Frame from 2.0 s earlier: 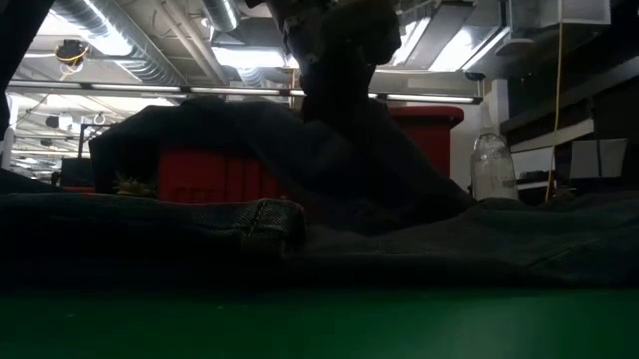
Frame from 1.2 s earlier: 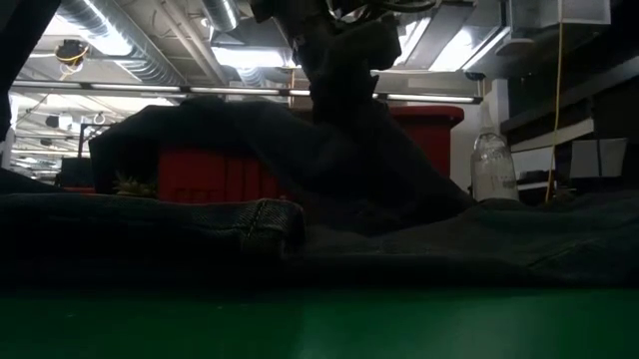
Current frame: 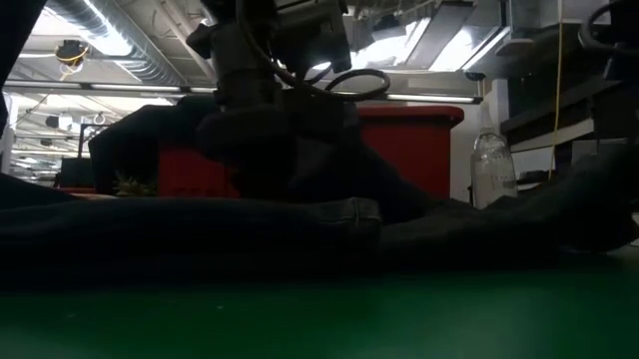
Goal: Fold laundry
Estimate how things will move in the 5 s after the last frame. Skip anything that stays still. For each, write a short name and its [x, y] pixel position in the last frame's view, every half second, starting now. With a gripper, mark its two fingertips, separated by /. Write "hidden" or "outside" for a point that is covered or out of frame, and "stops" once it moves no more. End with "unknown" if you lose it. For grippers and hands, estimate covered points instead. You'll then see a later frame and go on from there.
dark blue jeans: [329, 215] [320, 214] [312, 215] stops
left gripper: [262, 219]/[276, 219] [237, 217]/[258, 217] [216, 210]/[256, 196] [208, 189]/[263, 161] [159, 165]/[221, 153] outside outside outside outside outside outside

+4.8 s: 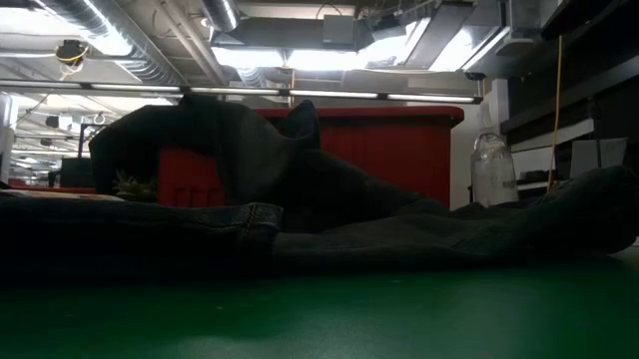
right gripper: outside outside outside outside outside outside outside outside outside [496, 88]/[514, 112] [497, 195]/[529, 211]

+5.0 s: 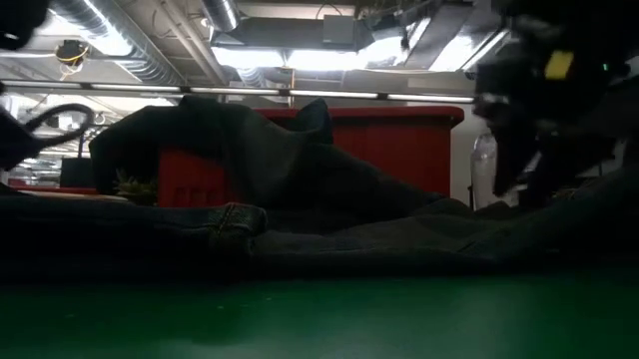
dark blue jeans: [313, 217] [316, 218] [319, 219] [322, 219] [324, 218] [324, 217] [321, 216] [326, 209] [341, 193] [356, 178] [383, 180]
right gripper: [497, 195]/[529, 211] [516, 208]/[543, 219] [536, 221]/[556, 227] [551, 231]/[567, 233] [551, 231]/[567, 233] [540, 223]/[566, 226] [521, 210]/[565, 214] [504, 180]/[555, 185] [492, 126]/[532, 130] [480, 72]/[510, 75] [479, 56]/[508, 59]

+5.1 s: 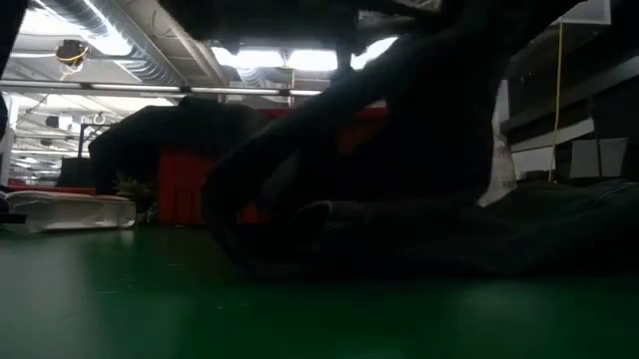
dark blue jeans: [389, 182] [409, 185] [434, 187] [437, 189] [437, 195] [434, 199] [425, 198] [402, 193] [379, 189] [369, 187] [369, 187]
left gripper: [464, 20]/[464, 28] [509, 64]/[509, 72] [554, 72]/[554, 82] [554, 77]/[556, 93] [553, 74]/[552, 96] [492, 51]/[502, 86] [394, 57]/[417, 96] [286, 112]/[306, 137] [178, 167]/[194, 178] [141, 180]/[171, 185] [172, 157]/[203, 153]
right gripper: [479, 55]/[509, 58] [481, 52]/[511, 55] [483, 48]/[512, 50] [483, 48]/[511, 52] [486, 48]/[513, 53] [493, 53]/[522, 55] [497, 57]/[528, 56] outside outside outside outside

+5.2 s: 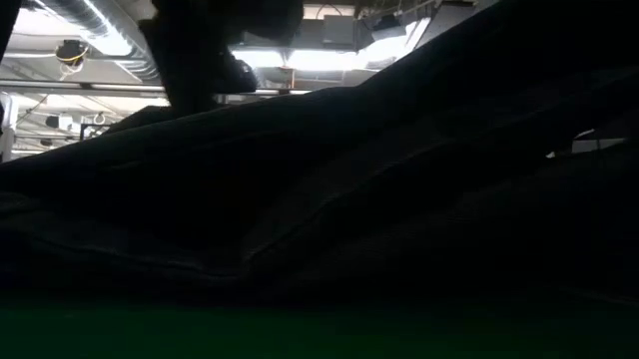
dark blue jeans: [369, 187] [369, 187] [369, 187] [363, 185] [318, 171] [273, 157] [252, 150] [249, 147] [248, 146] [281, 155] [364, 179]
left gripper: [190, 145]/[215, 135] [218, 125]/[238, 117] [226, 125]/[247, 117] [228, 125]/[249, 117] outside outside outside outside outside outside [332, 88]/[347, 80]
right gripper: outside outside [589, 155]/[604, 160] [564, 140]/[579, 145] [495, 98]/[508, 104] [427, 57]/[438, 64] [393, 36]/[403, 44] [383, 31]/[393, 39] [379, 30]/[389, 38] [434, 54]/[445, 63] [569, 115]/[584, 125]

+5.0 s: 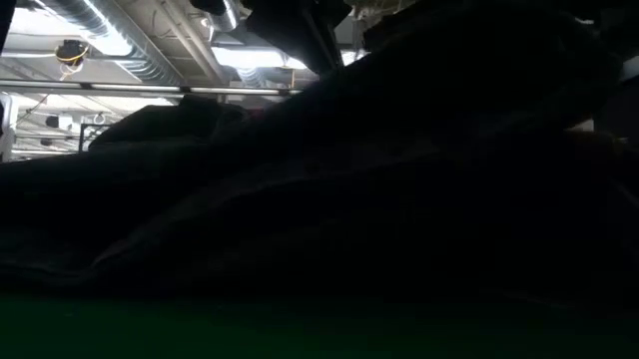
dark blue jeans: [364, 179] [364, 179] [364, 179] [364, 179] [274, 158] [210, 141] [201, 136] [200, 135] [200, 135] [210, 144] [240, 168]
right gripper: [569, 115]/[584, 125] [571, 115]/[592, 125] [575, 116]/[599, 126] [556, 118]/[574, 128] [426, 85]/[438, 95] [333, 63]/[343, 73] [313, 60]/[323, 70] [310, 60]/[319, 70] [309, 59]/[319, 70] [307, 54]/[317, 73] [305, 48]/[315, 76]

